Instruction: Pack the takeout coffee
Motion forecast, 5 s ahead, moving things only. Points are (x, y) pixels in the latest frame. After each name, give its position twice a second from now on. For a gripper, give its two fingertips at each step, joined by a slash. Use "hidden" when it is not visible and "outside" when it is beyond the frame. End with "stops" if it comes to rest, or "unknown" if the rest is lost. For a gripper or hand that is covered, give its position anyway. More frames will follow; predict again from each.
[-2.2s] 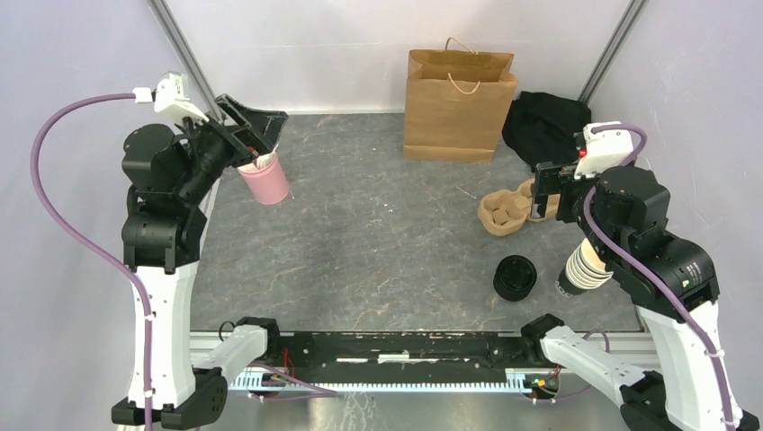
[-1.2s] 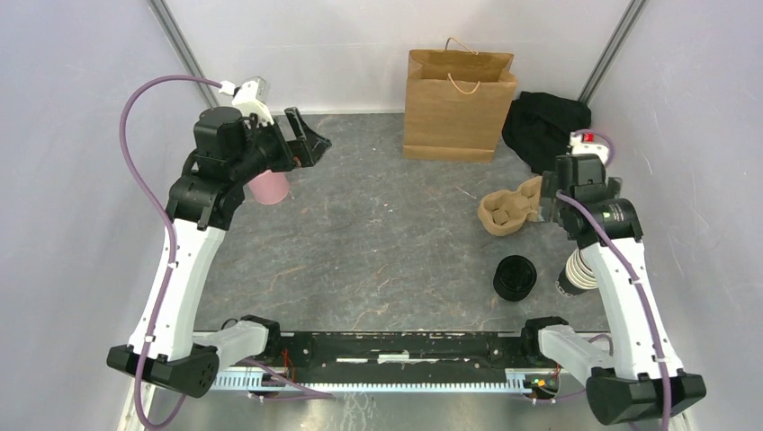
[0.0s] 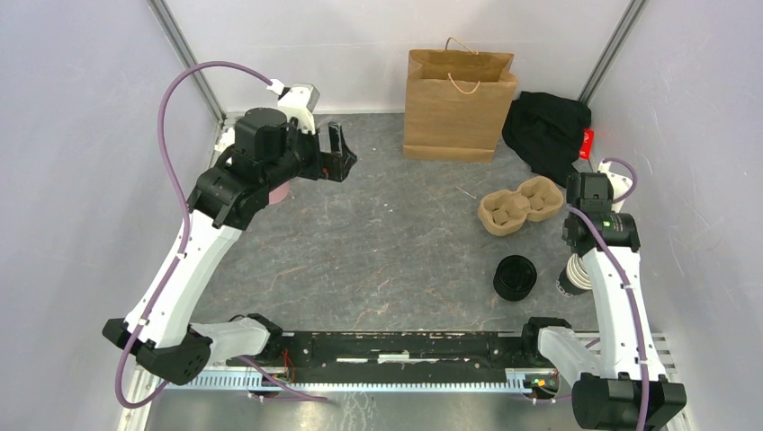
black paper coffee cup: (593, 262) (593, 262) (593, 262) (533, 257) (458, 250) (411, 260) (404, 271) stops
robot's left gripper: (319, 150)/(354, 156) (320, 149)/(355, 155) (322, 146)/(357, 152) (321, 140)/(357, 145) (293, 107)/(333, 106) (261, 156)/(300, 148) (270, 166)/(305, 153) (275, 173)/(310, 158) (283, 167)/(318, 153) (319, 153)/(349, 141) (349, 167)/(378, 161)
robot's right gripper: (586, 243)/(587, 243) (592, 240)/(592, 240) (611, 219)/(611, 219) (589, 184)/(589, 184) (442, 206)/(442, 206) (397, 254)/(397, 254) (390, 277)/(390, 277) (400, 265)/(416, 245) (441, 254)/(461, 239) (458, 212)/(476, 204) (492, 255)/(516, 250)

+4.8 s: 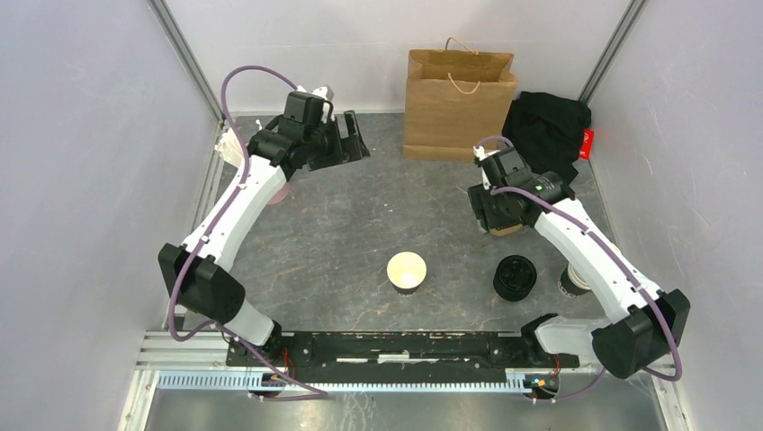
black plastic lid: (515, 276) (515, 276) (515, 276) (509, 262) (502, 245) (479, 215) (447, 200) (422, 190) (419, 193) (411, 197) (391, 223)
robot's left gripper: (336, 161)/(367, 154) (353, 165)/(382, 160) (354, 162)/(383, 157) (348, 160)/(378, 156) (342, 171)/(372, 167) (377, 188)/(394, 176) (397, 174)/(402, 161) (414, 192)/(420, 180) (413, 194)/(421, 183) (408, 192)/(420, 182) (379, 234)/(407, 232)
robot's right gripper: (483, 228)/(506, 221) (488, 269)/(509, 265) (490, 270)/(504, 268) (495, 273)/(500, 272) (501, 269)/(501, 269) (455, 198)/(455, 198) (437, 179)/(437, 179) (427, 192)/(427, 192) (424, 194)/(424, 194) (419, 199)/(418, 193) (471, 225)/(499, 214)

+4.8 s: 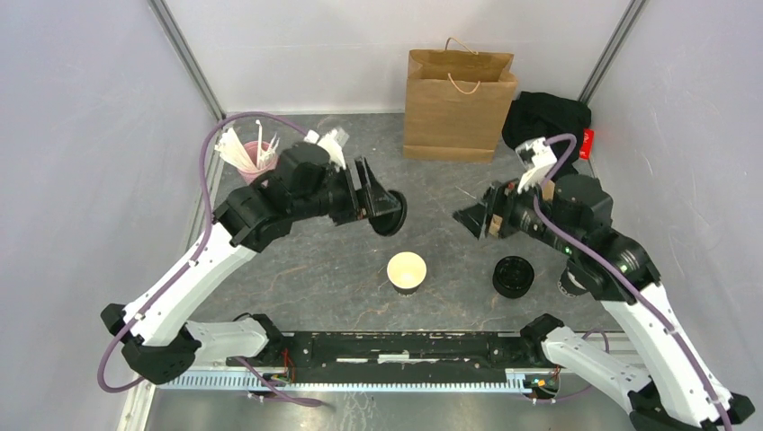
black plastic lid: (387, 213) (398, 243) (406, 266) stops
robot's left gripper: (375, 212)/(399, 205) (391, 263)/(420, 270) (396, 255)/(424, 263) (395, 256)/(423, 265) (391, 259)/(418, 267) (393, 259)/(421, 266) (394, 260)/(422, 267) (392, 261)/(420, 269) (382, 261)/(417, 271) (359, 255)/(379, 249) (369, 273)/(383, 267)
robot's right gripper: (454, 211)/(478, 201) (491, 220)/(527, 205) (504, 209)/(544, 191) (503, 209)/(542, 191) (501, 209)/(540, 192) (501, 210)/(539, 193) (500, 210)/(539, 194) (499, 212)/(537, 196) (488, 220)/(524, 206) (437, 266)/(454, 260) (426, 266)/(434, 265)

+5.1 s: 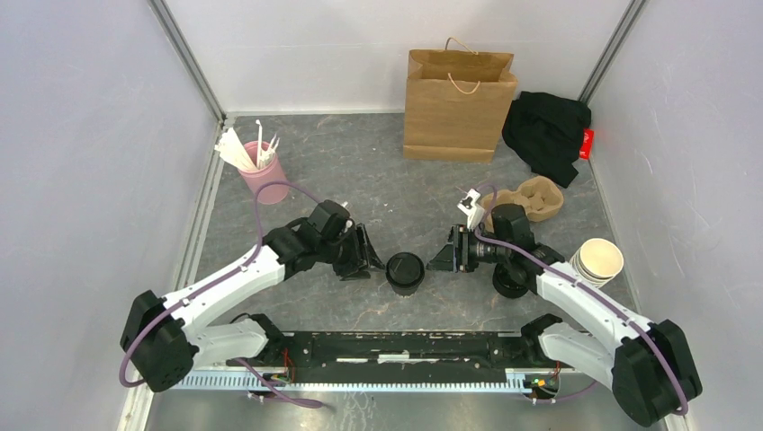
robot's left gripper: (371, 275)/(384, 269) (374, 274)/(387, 268) (375, 278)/(386, 272) (376, 277)/(387, 272) (376, 278)/(388, 272) (370, 274)/(386, 268) (368, 250)/(394, 243) (377, 254)/(399, 251) (380, 266)/(395, 262) (366, 260)/(391, 252) (367, 260)/(381, 255)
robot's right gripper: (425, 267)/(433, 266) (424, 264)/(428, 264) (424, 268)/(428, 267) (422, 262)/(427, 261) (421, 260)/(425, 260) (420, 259)/(425, 259) (420, 257)/(431, 254) (416, 271)/(422, 270) (414, 257)/(419, 257) (417, 246)/(427, 246) (420, 256)/(424, 256)

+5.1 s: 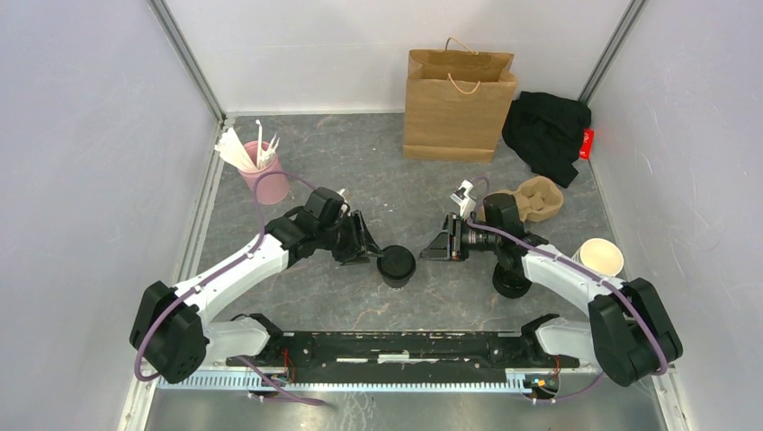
robot's left gripper: (369, 259)/(381, 254) (364, 261)/(379, 254) (365, 260)/(381, 254) (368, 259)/(381, 253) (370, 263)/(380, 259) (366, 270)/(375, 265) (356, 282)/(374, 272) (352, 276)/(371, 265) (355, 271)/(375, 260) (356, 269)/(376, 259) (357, 282)/(369, 273)
robot's right gripper: (419, 257)/(422, 257) (419, 264)/(424, 266) (415, 268)/(419, 268) (415, 269)/(418, 270) (416, 272)/(419, 272) (413, 264)/(416, 262) (410, 255)/(417, 254) (414, 264)/(419, 263) stops

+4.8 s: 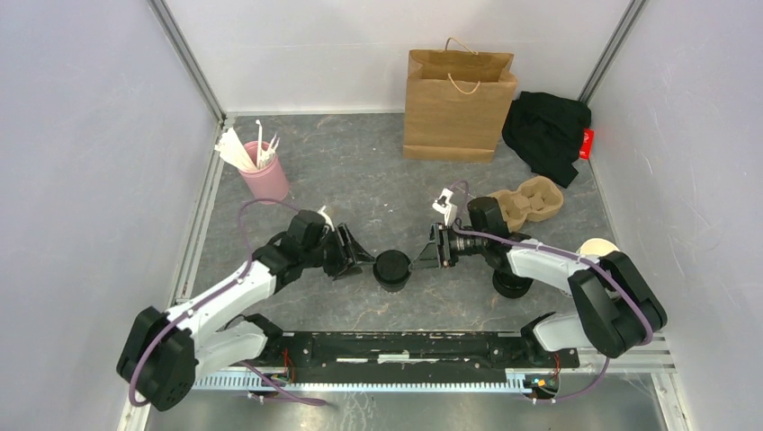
robot's left gripper: (360, 273)/(373, 264) (353, 297)/(368, 284) (358, 271)/(371, 263) (361, 267)/(373, 259) (364, 268)/(374, 262) (369, 279)/(377, 274) (368, 291)/(382, 284) (357, 294)/(376, 285) (348, 276)/(372, 263) (356, 259)/(384, 248) (365, 230)/(397, 228)
robot's right gripper: (412, 272)/(417, 271) (407, 258)/(415, 255) (413, 272)/(421, 271) (409, 274)/(414, 275) (406, 276)/(411, 276) (410, 266)/(414, 266) (409, 262)/(416, 262) (412, 261)/(423, 259) (434, 268)/(451, 257) (449, 274)/(472, 261) (447, 238)/(476, 228)

